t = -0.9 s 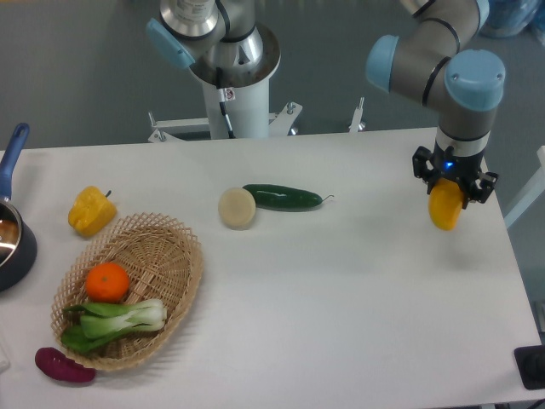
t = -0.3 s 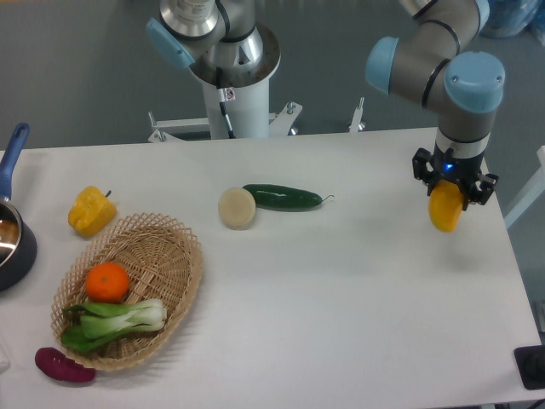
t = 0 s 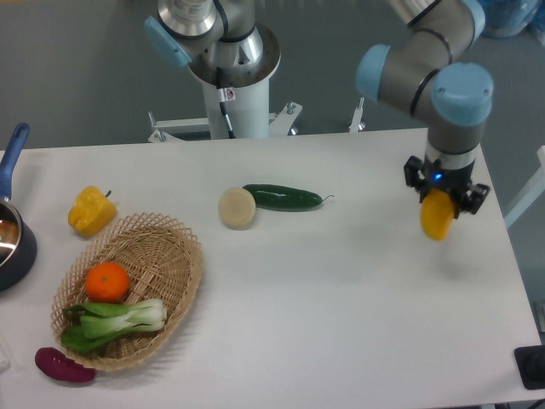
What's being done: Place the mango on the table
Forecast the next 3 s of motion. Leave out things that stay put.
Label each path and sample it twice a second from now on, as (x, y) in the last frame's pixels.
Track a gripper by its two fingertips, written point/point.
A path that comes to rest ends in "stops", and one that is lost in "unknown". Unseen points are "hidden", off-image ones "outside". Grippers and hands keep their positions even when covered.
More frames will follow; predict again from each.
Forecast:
yellow mango: (440, 209) (388, 245) (351, 256) (338, 257) stops
gripper: (451, 209)/(435, 202) (393, 250)/(378, 242) (355, 262)/(340, 252) (348, 265)/(325, 250) (361, 268)/(324, 244) (447, 219)/(401, 205) (487, 198)/(439, 185)

